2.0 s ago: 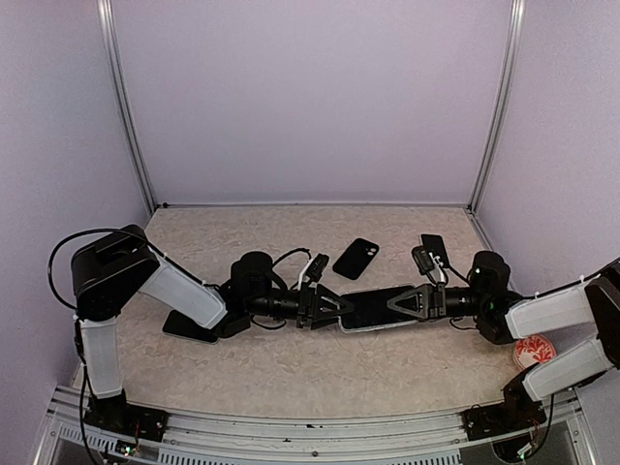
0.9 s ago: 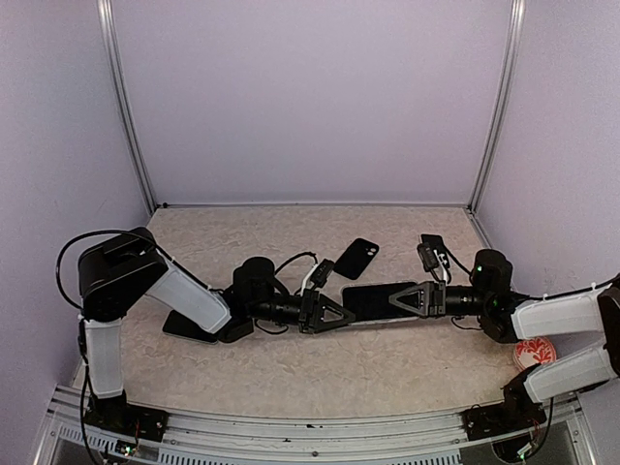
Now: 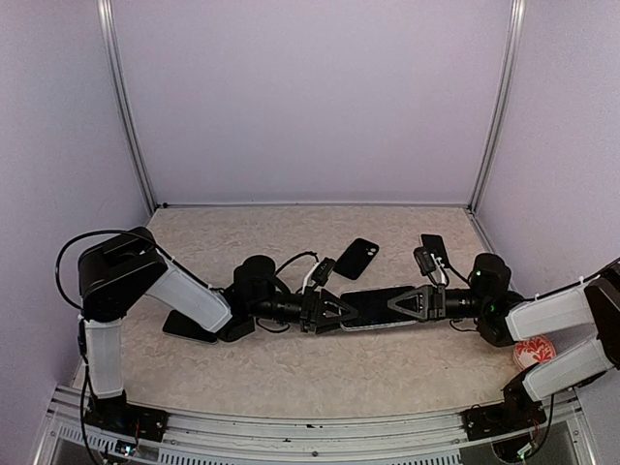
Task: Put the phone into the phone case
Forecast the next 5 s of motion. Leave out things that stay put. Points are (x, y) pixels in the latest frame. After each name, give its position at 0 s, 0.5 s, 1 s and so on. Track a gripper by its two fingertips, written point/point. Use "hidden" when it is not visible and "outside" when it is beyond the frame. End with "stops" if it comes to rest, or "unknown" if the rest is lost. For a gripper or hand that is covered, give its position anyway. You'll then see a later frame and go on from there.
phone in clear case: (378, 308) (376, 310) (376, 310) (363, 287) (356, 270) (358, 264) (357, 262) (358, 266) (358, 265) (357, 273) (356, 283)
robot's left gripper: (354, 321)/(357, 315) (355, 319)/(357, 315) (356, 317)/(356, 316) (344, 296)/(344, 295) (337, 284)/(337, 283) (342, 281)/(341, 280) (342, 277)/(342, 275) (341, 279)/(341, 278) (345, 285)/(345, 284) (344, 292)/(344, 288) (329, 296)/(329, 295)
robot's right gripper: (389, 303)/(388, 304) (385, 308)/(384, 308) (384, 306)/(383, 309) (392, 285)/(396, 287) (394, 284)/(396, 288) (381, 279)/(383, 282) (368, 279)/(372, 279) (363, 283)/(367, 282) (361, 267)/(362, 267) (357, 270)/(358, 270) (361, 279)/(362, 279)

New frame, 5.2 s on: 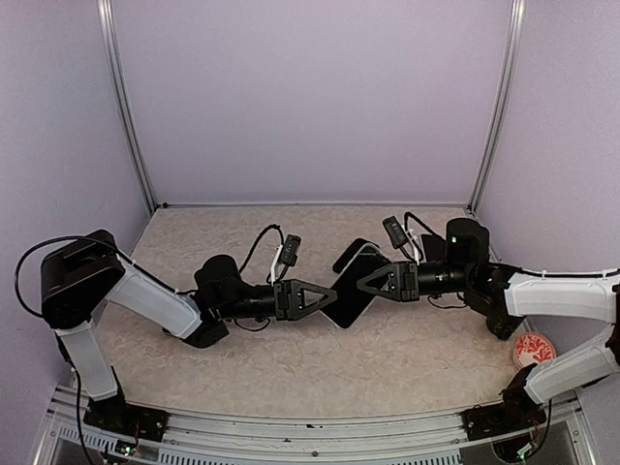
phone in clear case: (356, 287) (351, 299) (349, 306) (349, 302) (347, 289) (347, 285) (347, 285) (352, 282) (374, 265) (394, 249) (402, 245)
robot's left gripper: (335, 295)/(336, 296) (343, 307)/(344, 309) (346, 314)/(347, 315) (346, 309)/(347, 309) (341, 289)/(341, 289) (345, 293)/(345, 293) (345, 292)/(346, 291) (334, 286)/(338, 285) (312, 282)/(320, 280) (305, 289)/(314, 288) (302, 288)/(311, 287)
robot's right gripper: (358, 285)/(358, 284) (353, 298)/(353, 298) (352, 304)/(352, 304) (353, 290)/(354, 289) (357, 280)/(358, 281) (353, 278)/(354, 279) (350, 281)/(350, 281) (358, 275)/(359, 276) (390, 243)/(391, 244) (397, 245)/(398, 246) (404, 241)/(406, 242)

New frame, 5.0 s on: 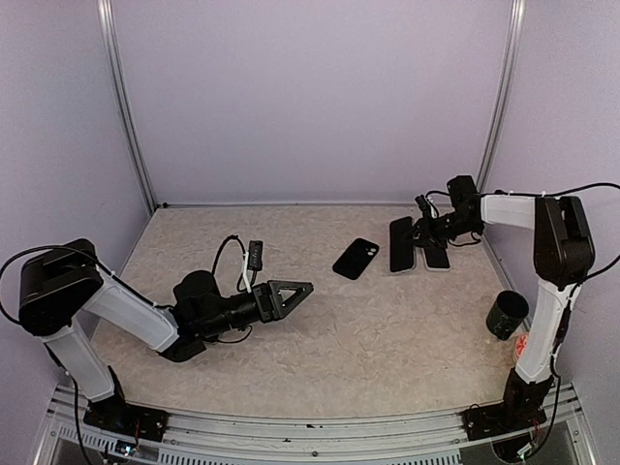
robot's left gripper: (301, 288)/(311, 287) (300, 287)/(310, 285) (299, 287)/(310, 285) (299, 287)/(310, 285) (299, 286)/(309, 285) (299, 287)/(310, 285) (296, 288)/(308, 286) (279, 277)/(297, 275) (233, 282)/(261, 272) (204, 305)/(233, 286) (198, 310)/(224, 289)
robot's right gripper: (404, 241)/(406, 242) (402, 236)/(404, 237) (400, 239)/(402, 240) (399, 239)/(402, 241) (401, 241)/(406, 245) (405, 243)/(412, 248) (406, 240)/(417, 245) (387, 223)/(410, 228) (357, 247)/(381, 246) (348, 264)/(373, 260) (353, 267)/(372, 265)

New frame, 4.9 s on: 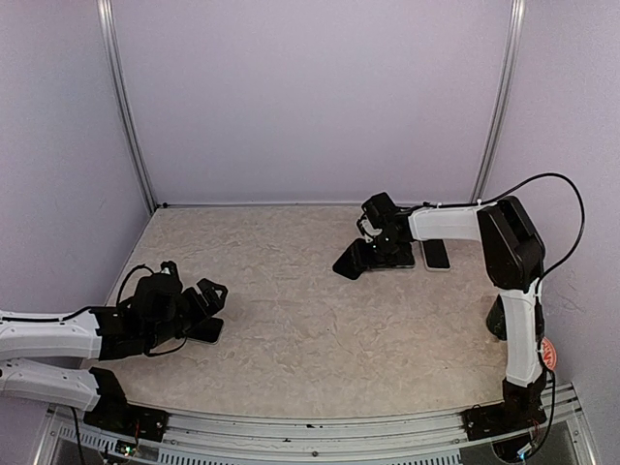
black phone case: (356, 259) (345, 261) (335, 267) stops
bare black phone: (193, 326) (193, 326) (193, 326) (193, 326) (194, 327) (200, 331) (207, 334) (232, 343) (263, 353) stops
robot's left gripper: (198, 310)/(225, 289) (197, 312)/(223, 290) (193, 317)/(219, 295) (165, 315)/(189, 288) (153, 317)/(176, 290) (164, 309)/(188, 285) (176, 314)/(198, 291) (207, 319)/(230, 299) (245, 323)/(269, 304) (236, 326)/(262, 308) (222, 322)/(250, 303)
robot's right gripper: (353, 267)/(372, 265) (355, 268)/(367, 266) (342, 277)/(349, 275) (339, 276)/(358, 269) (337, 272)/(360, 262) (334, 277)/(356, 267) (332, 279)/(354, 269) (319, 294)/(339, 272) (299, 328)/(313, 294) (275, 360)/(292, 326) (263, 361)/(281, 328)

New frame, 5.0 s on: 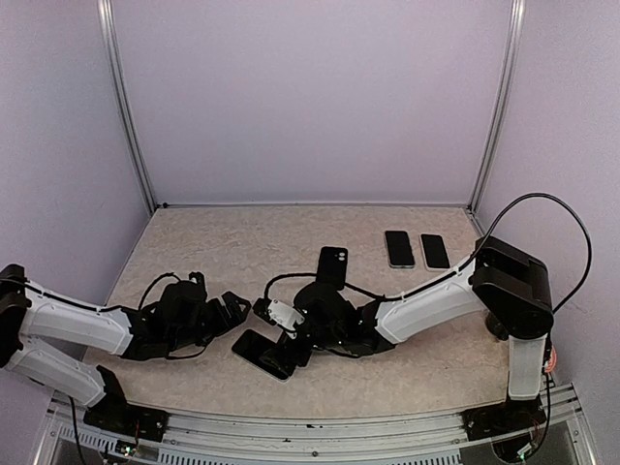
bare black phone: (265, 355) (265, 355) (265, 355) (265, 355) (265, 354) (267, 354) (268, 354) (276, 354) (287, 348) (297, 345) (299, 343)
robot's left gripper: (221, 322)/(249, 304) (220, 320)/(247, 302) (219, 320)/(246, 302) (217, 324)/(244, 306) (216, 326)/(243, 308) (216, 326)/(243, 307) (216, 327)/(243, 308) (216, 326)/(243, 308) (221, 330)/(248, 313) (245, 332)/(267, 318) (268, 334)/(281, 324)
robot's right gripper: (261, 360)/(280, 327) (260, 367)/(278, 335) (257, 376)/(273, 343) (258, 371)/(277, 338) (257, 368)/(275, 337) (258, 365)/(272, 340) (259, 365)/(272, 340) (269, 368)/(279, 341) (278, 361)/(289, 333) (288, 358)/(299, 329) (288, 355)/(298, 325)

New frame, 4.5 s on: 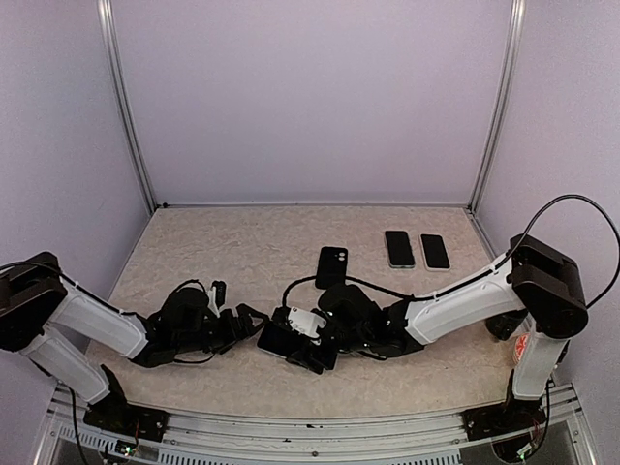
bare black phone: (297, 345) (299, 343) (301, 341) (301, 338) (300, 333) (297, 317) (293, 305) stops
robot's left gripper: (245, 332)/(267, 318) (268, 334)/(281, 324) (280, 332)/(283, 329) (284, 331)/(285, 329) (285, 328)/(286, 327) (284, 308)/(284, 308) (276, 296)/(276, 296) stops
robot's right gripper: (288, 358)/(299, 329) (288, 355)/(298, 325) (289, 354)/(299, 324) (291, 354)/(302, 324) (309, 303)/(331, 270) (334, 300)/(350, 277) (330, 310)/(333, 296) (324, 312)/(318, 304) (315, 313)/(306, 306) (309, 316)/(303, 312) (305, 314)/(304, 314)

